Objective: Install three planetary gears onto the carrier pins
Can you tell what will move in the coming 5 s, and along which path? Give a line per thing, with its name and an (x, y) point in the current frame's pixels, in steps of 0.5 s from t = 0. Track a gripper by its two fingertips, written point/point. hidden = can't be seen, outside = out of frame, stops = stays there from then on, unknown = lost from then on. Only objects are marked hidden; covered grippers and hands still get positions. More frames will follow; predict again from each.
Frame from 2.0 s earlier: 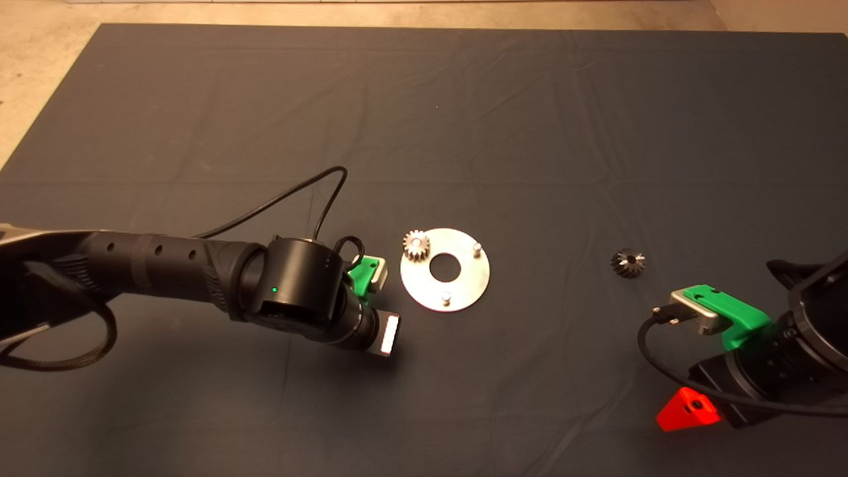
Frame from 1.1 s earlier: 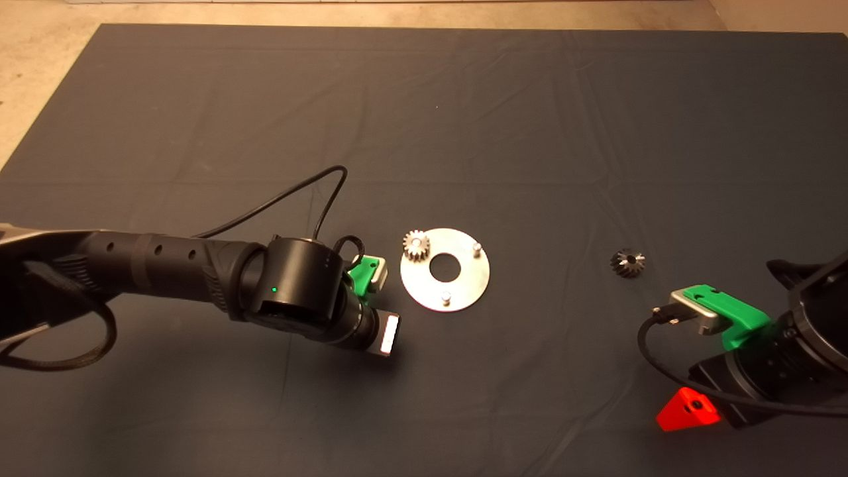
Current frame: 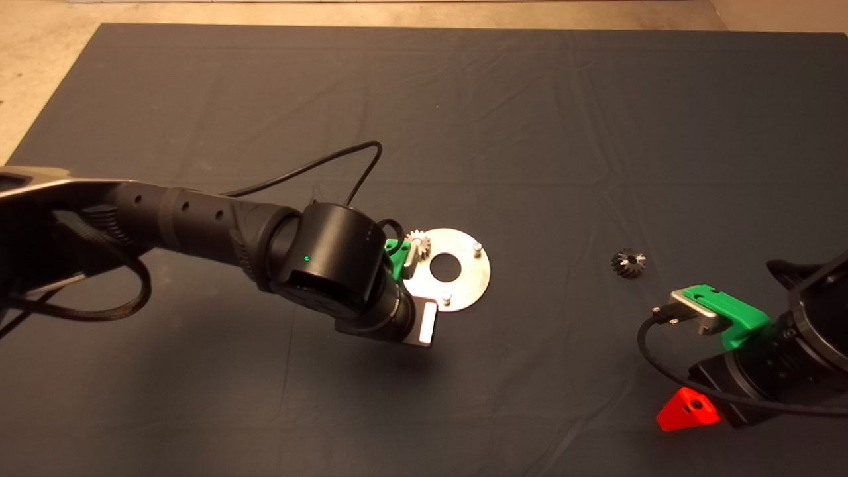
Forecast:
robot's left gripper: (399, 327)/(418, 330) (427, 325)/(446, 330) (433, 311)/(449, 320) (430, 294)/(446, 303) (429, 286)/(443, 295) (434, 287)/(448, 296) stops

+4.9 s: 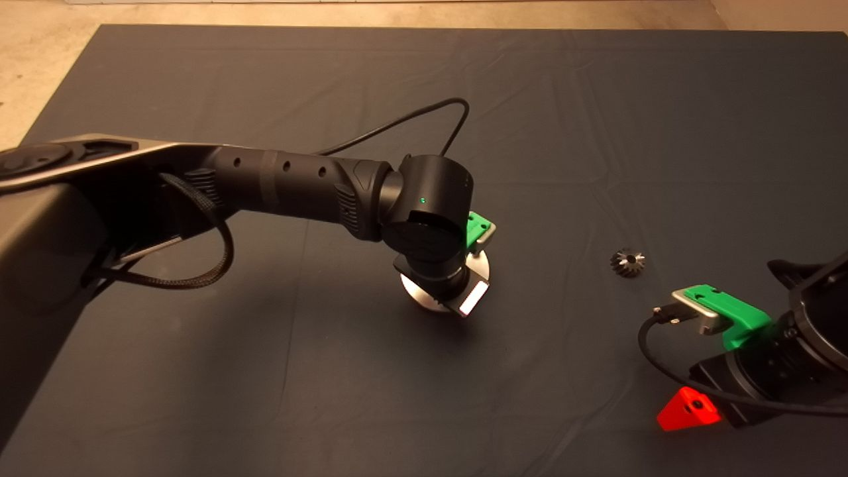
robot's left gripper: (438, 288)/(452, 297) (438, 288)/(452, 297) (437, 287)/(451, 297) (436, 287)/(450, 297) (436, 288)/(450, 297) (436, 290)/(450, 299) (436, 296)/(450, 306) (435, 303)/(449, 313) (434, 302)/(450, 315) (431, 303)/(453, 319) (384, 242)/(415, 259)

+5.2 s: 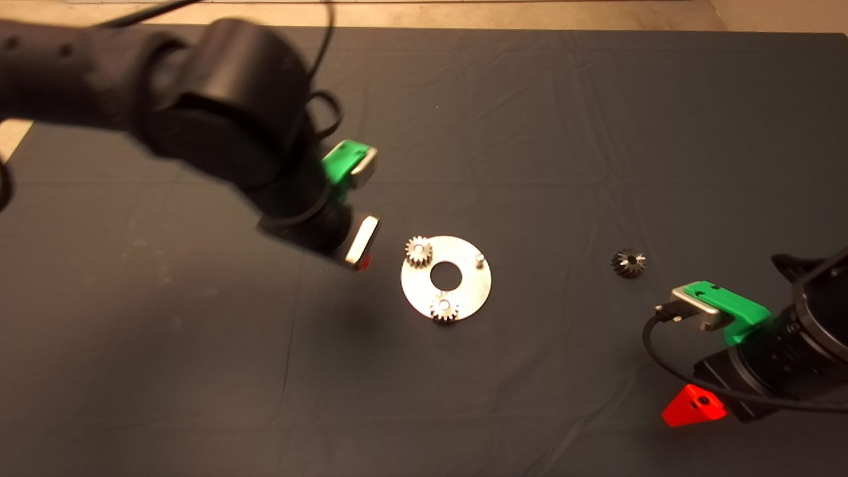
robot's left gripper: (321, 250)/(360, 262) (186, 385)/(250, 388) (174, 390)/(251, 392) (171, 392)/(255, 395) stops
robot's right gripper: (672, 417)/(736, 390) (667, 330)/(705, 297) (658, 268)/(686, 230) (660, 256)/(685, 215) (645, 275)/(669, 237) (630, 273)/(652, 234) (618, 278)/(639, 242) (623, 278)/(642, 246) stops

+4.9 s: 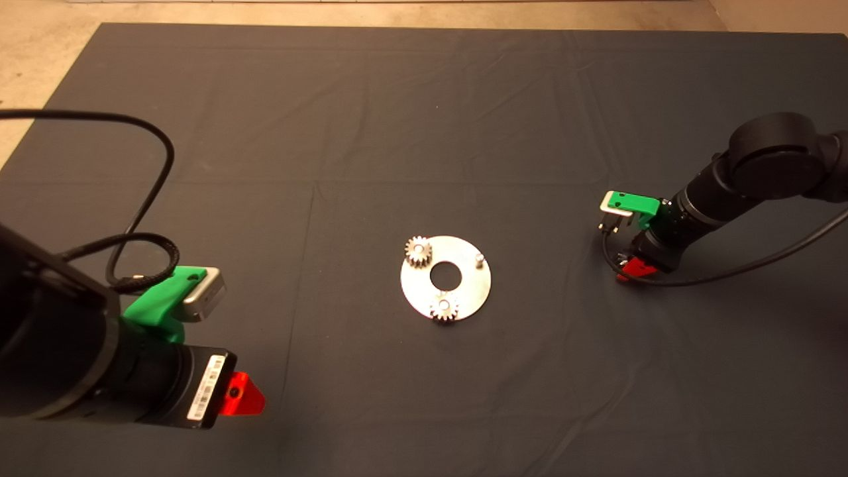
small metal gear: (628, 262) (628, 262) (628, 262) (628, 262) (628, 262) (628, 262) (628, 262) (626, 264) (634, 255) (623, 251) (560, 256)
robot's left gripper: (168, 395)/(252, 398) (168, 396)/(252, 399) (168, 396)/(252, 399) (168, 396)/(252, 399) (168, 396)/(252, 399) (167, 396)/(252, 399) (168, 396)/(252, 399) (168, 396)/(252, 399) (168, 396)/(252, 399) (171, 402)/(255, 406) (185, 406)/(267, 415)
robot's right gripper: (625, 273)/(637, 245) (625, 273)/(636, 246) (625, 281)/(636, 254) (627, 277)/(637, 251) (627, 275)/(636, 252) (628, 273)/(635, 254) (628, 272)/(635, 255) (626, 275)/(632, 258) (634, 271)/(640, 253) (622, 262)/(633, 245) (560, 266)/(569, 248)

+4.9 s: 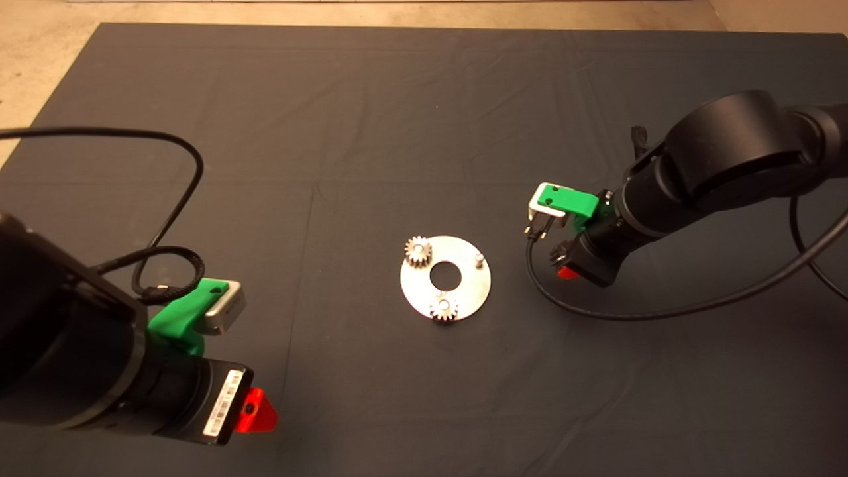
small metal gear: (564, 257) (528, 246) (505, 243) (494, 247) (482, 250) (480, 253) (476, 252) stops
robot's left gripper: (182, 406)/(265, 414) (197, 406)/(277, 420) stops
robot's right gripper: (564, 267)/(574, 249) (528, 254)/(538, 237) (503, 246)/(514, 229) (490, 247)/(501, 230) (486, 254)/(496, 238) (486, 259)/(497, 244) (482, 256)/(493, 241) stops

